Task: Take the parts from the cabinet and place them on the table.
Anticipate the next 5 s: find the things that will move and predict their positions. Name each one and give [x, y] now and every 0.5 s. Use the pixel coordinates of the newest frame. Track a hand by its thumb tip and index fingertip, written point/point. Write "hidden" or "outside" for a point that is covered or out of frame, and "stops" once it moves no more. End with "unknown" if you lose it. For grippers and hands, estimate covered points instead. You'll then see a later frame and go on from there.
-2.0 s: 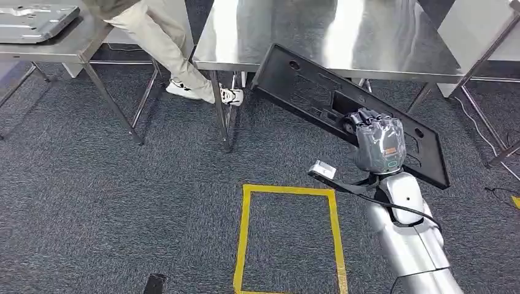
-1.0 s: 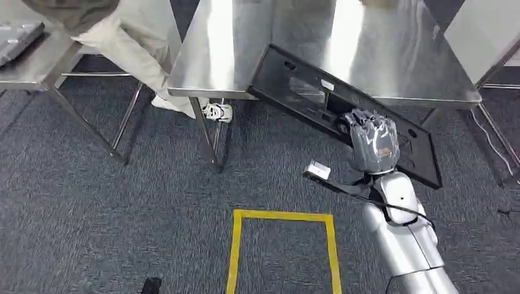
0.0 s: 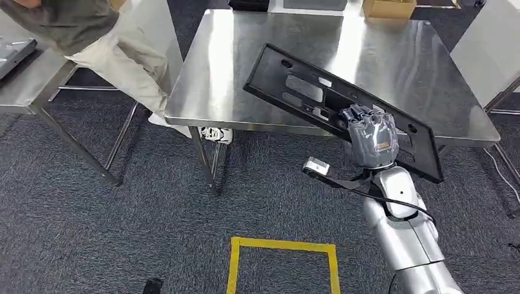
black plastic panel: [344, 111] [321, 101] [297, 90] [297, 89] [306, 88] [347, 89] [372, 93] [381, 101] [382, 110] [384, 112] [384, 119]
right robot hand: [340, 123]/[344, 110] [317, 108]/[321, 95] [294, 93]/[297, 80] [293, 90]/[295, 78] [299, 87]/[302, 75] [337, 84]/[342, 71] [360, 86]/[366, 72] [368, 92]/[374, 78] [367, 100]/[374, 87] [369, 102]/[375, 89] [369, 110]/[375, 96]
hand of person in olive shirt: outside outside outside outside outside outside [76, 2]/[88, 6] outside [14, 32]/[18, 47] [7, 29]/[10, 42] [3, 24]/[3, 36]

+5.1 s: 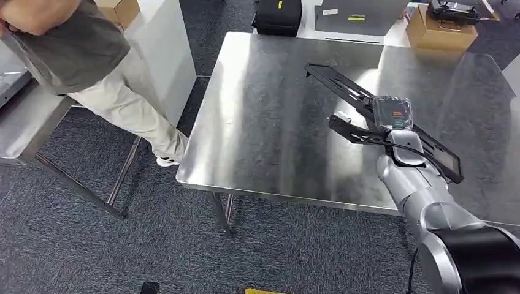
black plastic panel: [384, 120] [384, 122] [389, 126] [385, 125] [385, 124] [377, 127] [364, 135] [355, 141] [370, 137] [370, 140] [372, 141]
right robot hand: [369, 111]/[375, 97] [366, 112]/[372, 98] [371, 115]/[378, 102] [367, 115]/[373, 102] [365, 114]/[372, 101] [364, 108]/[371, 96] [365, 97]/[373, 86] [370, 87]/[379, 77] [389, 82]/[400, 74] [402, 80]/[414, 73] [408, 82]/[420, 76]

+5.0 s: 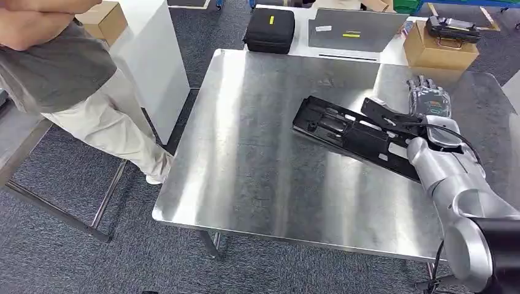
black plastic panel: [372, 141] [372, 141] [373, 141] [376, 142] [374, 142] [377, 149] [377, 152] [375, 151] [376, 150] [372, 141] [366, 125]
right robot hand: [408, 82]/[420, 76] [405, 80]/[417, 74] [397, 35]/[409, 25] outside outside outside outside outside outside outside outside
hand of person in white dress: outside outside outside [405, 34]/[406, 39] [399, 35]/[401, 39] [403, 42]/[406, 47] [404, 43]/[408, 48] [401, 42]/[403, 47] [401, 42]/[403, 47] [398, 37]/[401, 42] [391, 29]/[394, 33]

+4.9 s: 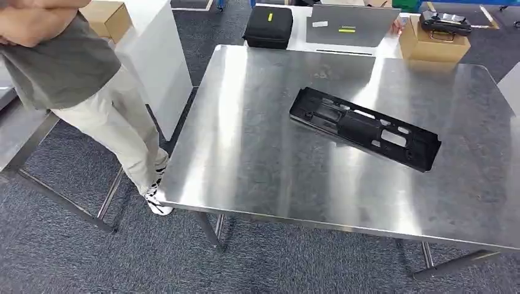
black plastic panel: [365, 128] [372, 112] [361, 93] [354, 79] [349, 64] [343, 49] [338, 35] [345, 24] [349, 15] [468, 34] hidden
hand of person in white dress: [391, 29]/[394, 33] outside outside outside outside outside [451, 10]/[444, 8] [418, 22]/[405, 19] [397, 22]/[390, 16] outside [513, 37]/[517, 43]
hand of person in olive shirt: [1, 37]/[6, 44] [18, 11]/[17, 25] [31, 2]/[30, 15] [47, 1]/[46, 9] outside outside outside outside outside outside outside

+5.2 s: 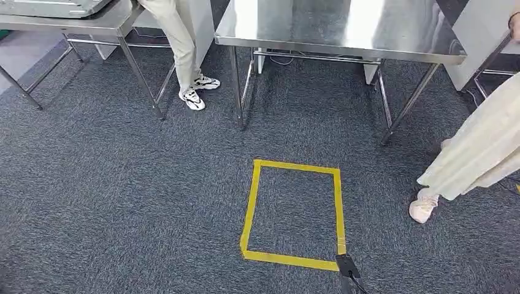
hand of person in white dress: [513, 37]/[517, 43] outside outside outside outside outside outside outside outside [416, 146]/[421, 156] [275, 112]/[281, 121]
hand of person with black watch: outside outside outside outside outside [505, 228]/[500, 236] [463, 188]/[460, 195] [420, 148]/[418, 156] [392, 123]/[392, 131] [356, 103]/[357, 111] [322, 88]/[324, 95]

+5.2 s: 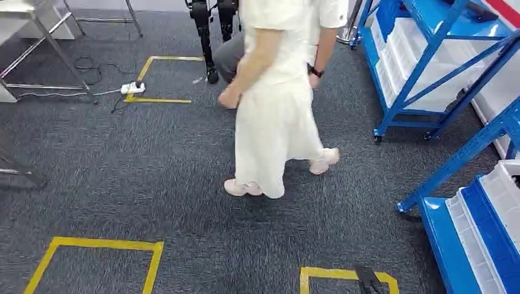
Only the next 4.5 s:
black plastic panel: hidden hidden [505, 139] [454, 124] [404, 102] [352, 86] [299, 77] [247, 74] [202, 75] [165, 80]
hand of person with black watch: [309, 81]/[311, 89] [270, 81]/[272, 89] [226, 83]/[229, 92] [171, 93]/[176, 101] [129, 106]/[135, 113] [81, 126]/[88, 134] [27, 158]/[36, 166] outside outside outside

